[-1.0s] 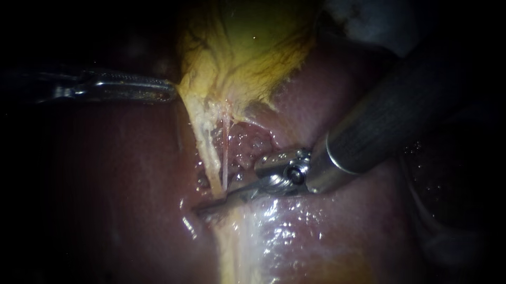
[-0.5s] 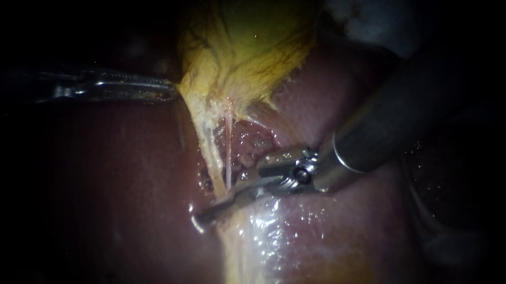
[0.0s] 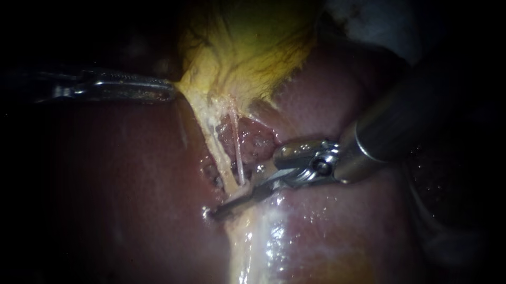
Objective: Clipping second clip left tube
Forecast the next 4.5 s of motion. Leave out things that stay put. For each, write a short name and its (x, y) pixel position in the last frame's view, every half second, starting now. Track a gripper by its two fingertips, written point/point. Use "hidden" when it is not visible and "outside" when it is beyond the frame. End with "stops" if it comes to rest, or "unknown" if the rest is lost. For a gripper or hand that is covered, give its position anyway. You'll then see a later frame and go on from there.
white surgical clip: (236, 196) (255, 175) (270, 165) (270, 168) (262, 176) (252, 184) (237, 194) (224, 207) (214, 212) (209, 212)
right gripper: (207, 210)/(213, 219) (238, 171)/(236, 206) (250, 154)/(250, 195) (247, 157)/(257, 201) (240, 166)/(251, 207) (230, 176)/(240, 214) (215, 186)/(225, 225) (201, 201)/(213, 239) (189, 209)/(198, 236) (182, 215)/(187, 228)

